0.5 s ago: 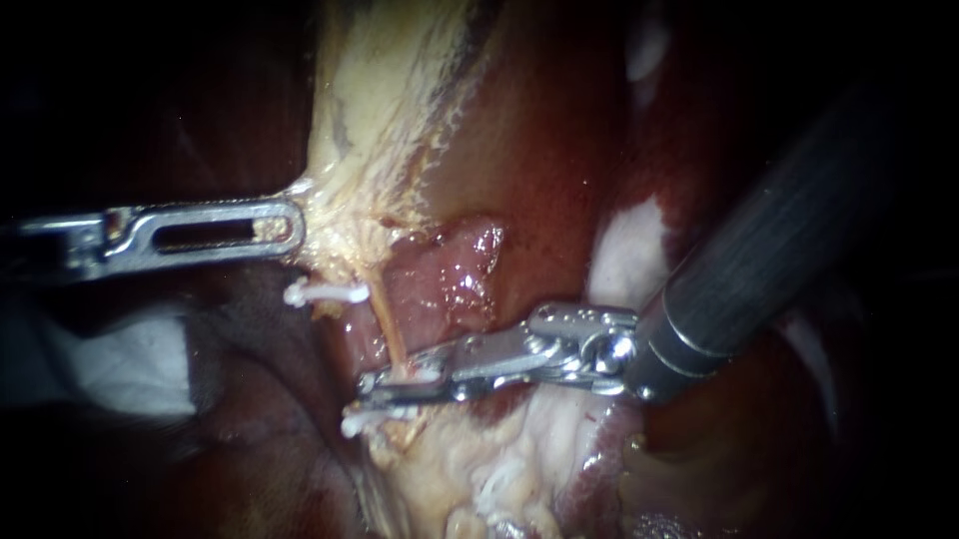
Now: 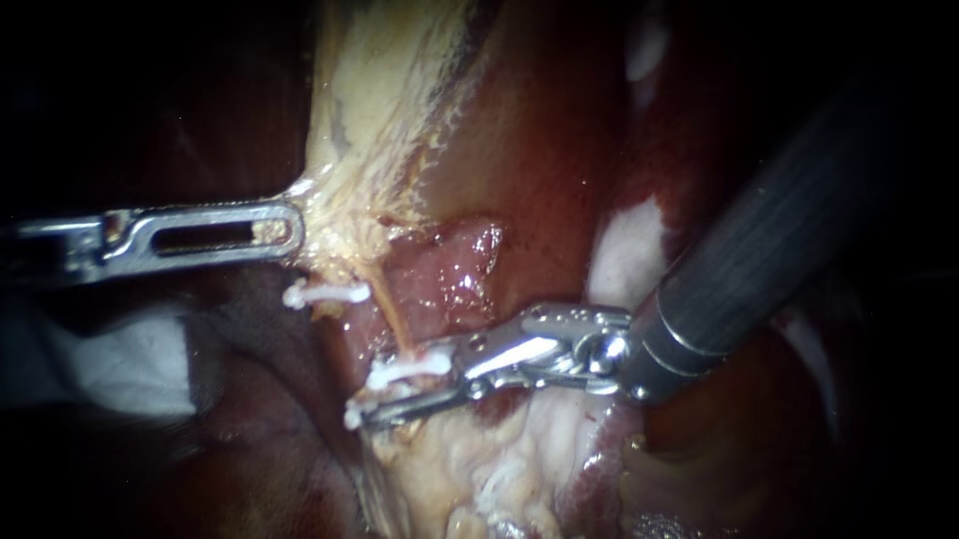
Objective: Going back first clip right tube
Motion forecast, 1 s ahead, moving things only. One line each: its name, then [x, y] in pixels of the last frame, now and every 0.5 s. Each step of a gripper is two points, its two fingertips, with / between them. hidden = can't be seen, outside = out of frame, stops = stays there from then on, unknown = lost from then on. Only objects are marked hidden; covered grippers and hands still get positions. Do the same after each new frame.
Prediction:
right gripper: [376, 364]/[358, 421] [423, 307]/[409, 383] [533, 281]/[535, 370]

